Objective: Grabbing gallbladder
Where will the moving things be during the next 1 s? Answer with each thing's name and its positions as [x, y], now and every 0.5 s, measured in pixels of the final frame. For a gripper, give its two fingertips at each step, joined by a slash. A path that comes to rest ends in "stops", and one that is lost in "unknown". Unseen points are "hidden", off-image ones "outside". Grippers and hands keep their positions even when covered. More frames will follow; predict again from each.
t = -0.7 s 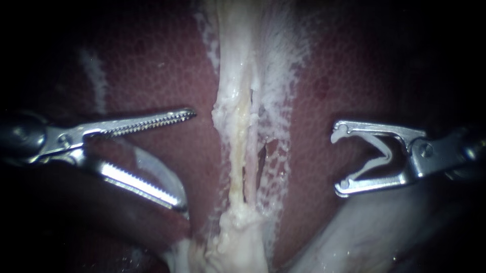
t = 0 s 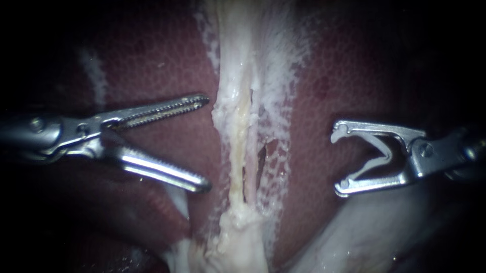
pale gallbladder tissue: [237, 85] [241, 84] [248, 82]
left gripper: [208, 99]/[210, 187] [226, 102]/[232, 157] [241, 110]/[243, 118]

